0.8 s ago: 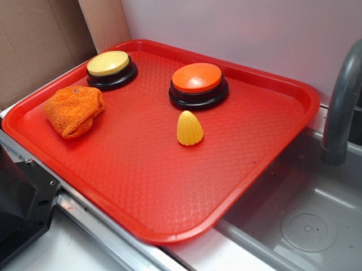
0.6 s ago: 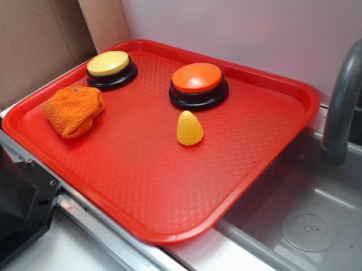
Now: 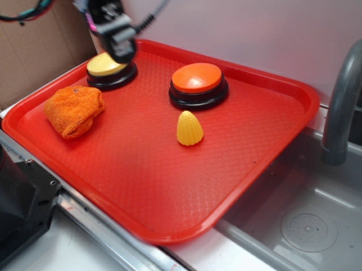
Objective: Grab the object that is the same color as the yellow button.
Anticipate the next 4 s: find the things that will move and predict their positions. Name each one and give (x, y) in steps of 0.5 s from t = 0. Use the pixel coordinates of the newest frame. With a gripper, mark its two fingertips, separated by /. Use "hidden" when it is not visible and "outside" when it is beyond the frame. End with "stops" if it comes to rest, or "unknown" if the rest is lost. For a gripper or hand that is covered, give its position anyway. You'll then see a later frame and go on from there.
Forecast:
yellow toy corn: (189, 129) (189, 129) (189, 129) (189, 129) (189, 129) (191, 129) (177, 113) (128, 71) (74, 28)
robot's right gripper: (102, 36)/(121, 54) (173, 93)/(186, 120) (172, 98)/(185, 126) (177, 102)/(194, 129) (182, 129)/(203, 156) (193, 133)/(210, 154) (186, 128)/(201, 146) (126, 68)/(142, 86) (84, 38)/(102, 51)

